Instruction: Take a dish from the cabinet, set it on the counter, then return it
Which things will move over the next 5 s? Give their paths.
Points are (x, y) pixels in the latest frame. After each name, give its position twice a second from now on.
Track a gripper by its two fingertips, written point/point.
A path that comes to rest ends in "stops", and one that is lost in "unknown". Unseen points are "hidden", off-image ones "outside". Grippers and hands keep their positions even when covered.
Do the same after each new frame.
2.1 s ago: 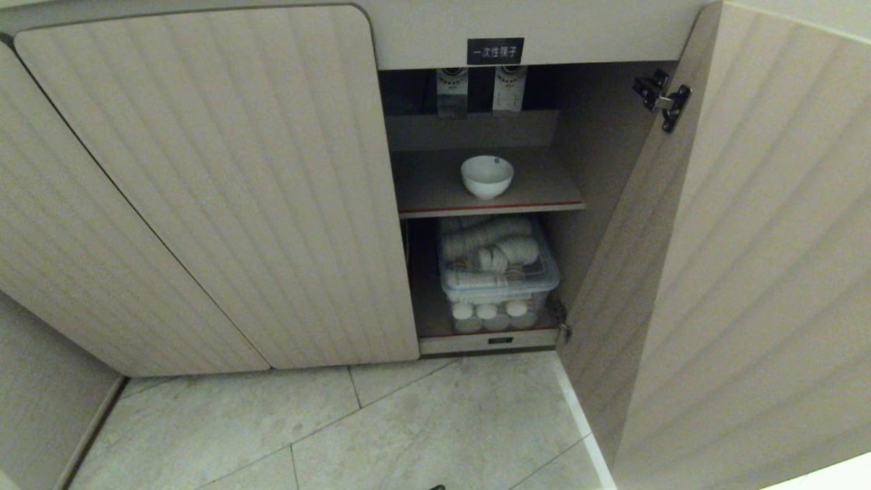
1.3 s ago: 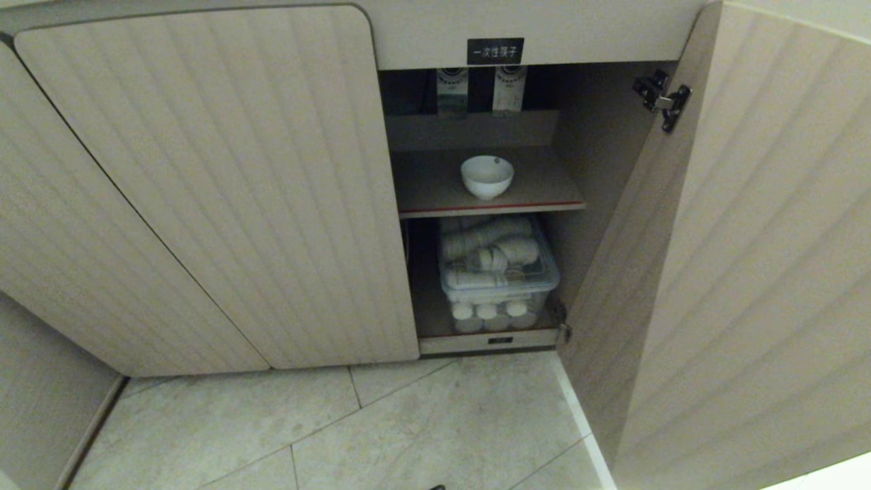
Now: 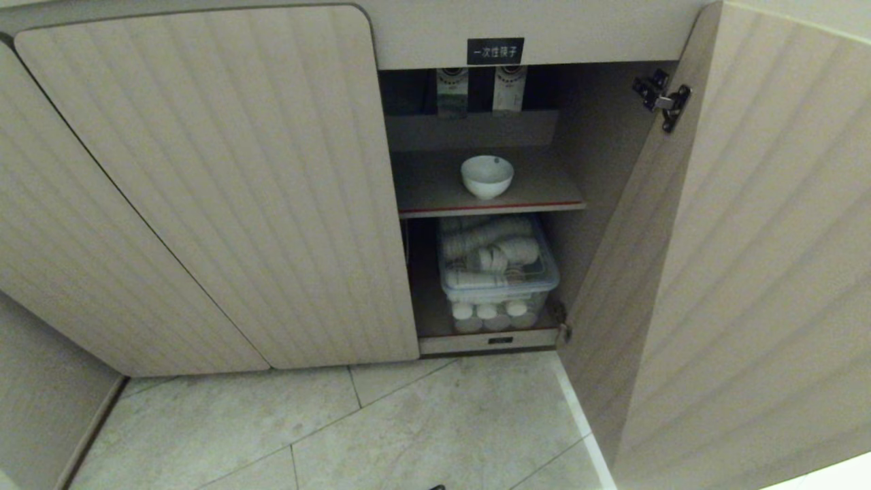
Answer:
white bowl: (487, 176) (495, 176) (508, 176) (539, 176) (558, 176) (574, 177) (574, 179) (583, 196) (593, 215) (598, 226) (603, 237)

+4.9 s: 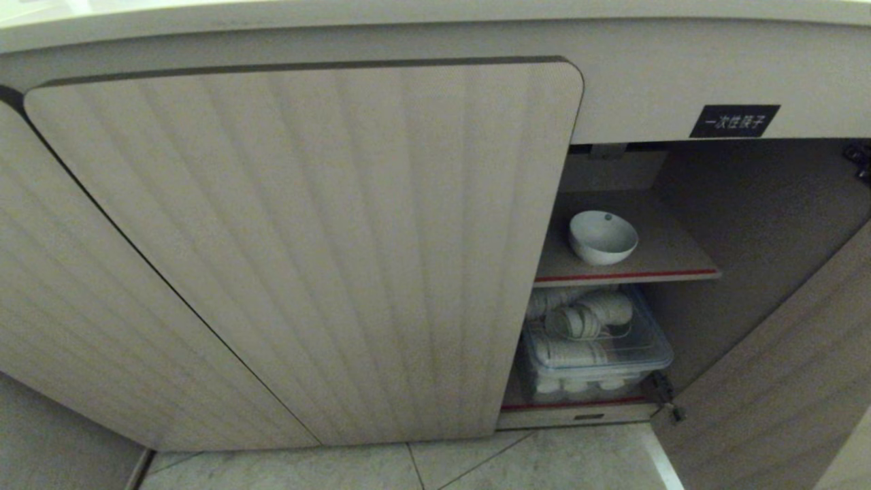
robot's right gripper: outside outside outside outside outside outside outside (867, 383)/(870, 382) (742, 364)/(745, 363) (693, 328)/(696, 327) (674, 286)/(676, 285)

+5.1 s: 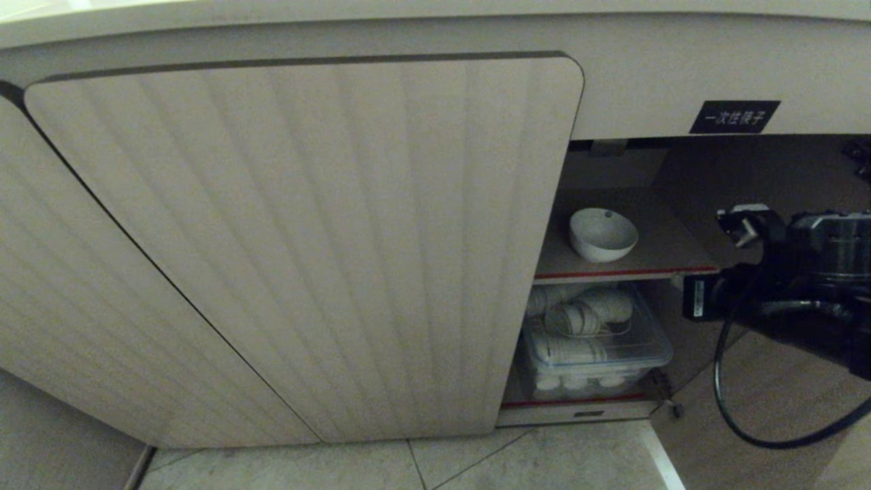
robot's right gripper: (676, 281)/(678, 280) (673, 255)/(675, 255) (659, 239)/(662, 239) (639, 228)/(679, 229) (629, 229)/(685, 232) (625, 227)/(686, 230) (622, 230)/(685, 234) (618, 236)/(681, 239) (615, 233)/(677, 237) (610, 222)/(671, 226) (607, 223)/(666, 228)

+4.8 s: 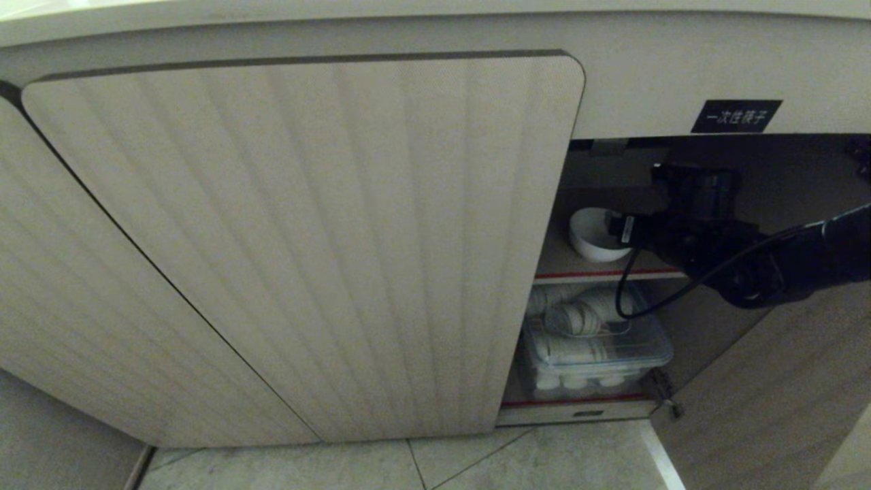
robot's right gripper: (608, 220)/(668, 225) (608, 227)/(667, 235) (609, 224)/(667, 236) (606, 220)/(663, 232) (601, 225)/(657, 237) (600, 227)/(656, 239) (600, 229)/(655, 240) (599, 230)/(654, 241) (596, 228)/(651, 239) (606, 231)/(639, 238) (620, 231)/(624, 232)

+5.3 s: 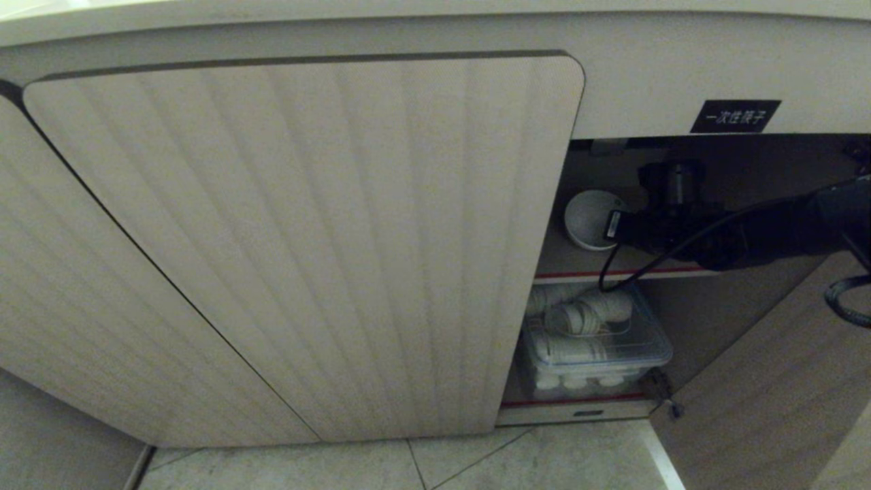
white bowl: (597, 220) (597, 221) (599, 223) (605, 217) (607, 222) (610, 229) (614, 239) (618, 261) (627, 295) (648, 342) (673, 393)
robot's right gripper: (619, 232)/(624, 233) (618, 232)/(623, 233) (622, 234)/(626, 236) (628, 227)/(632, 230) (631, 236)/(635, 239) (630, 242)/(634, 245) (640, 253)/(644, 256) (643, 275)/(648, 278) (649, 304)/(654, 307) (676, 355)/(682, 358) (703, 402)/(709, 404)

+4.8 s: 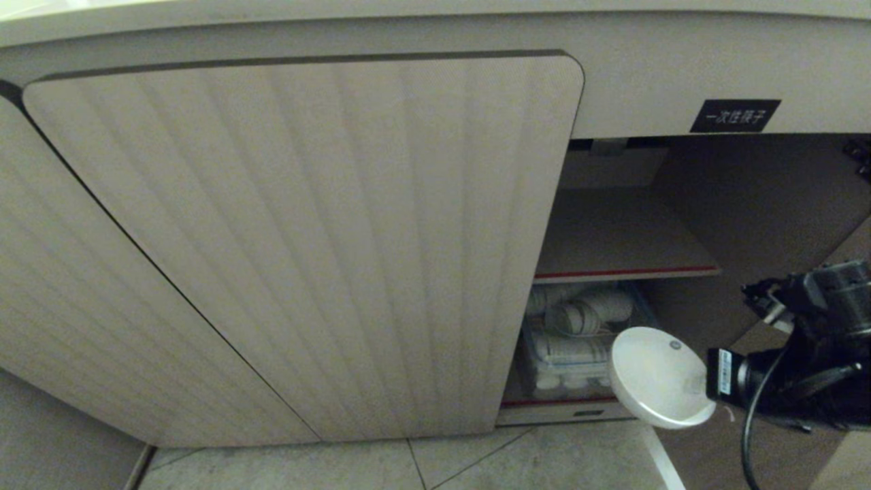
white bowl: (663, 377) (688, 418) (709, 461) (722, 486) (726, 489) stops
robot's right gripper: (689, 387)/(695, 389) (715, 415)/(721, 416) (737, 460)/(743, 460) outside/(753, 489) outside outside outside outside outside outside outside

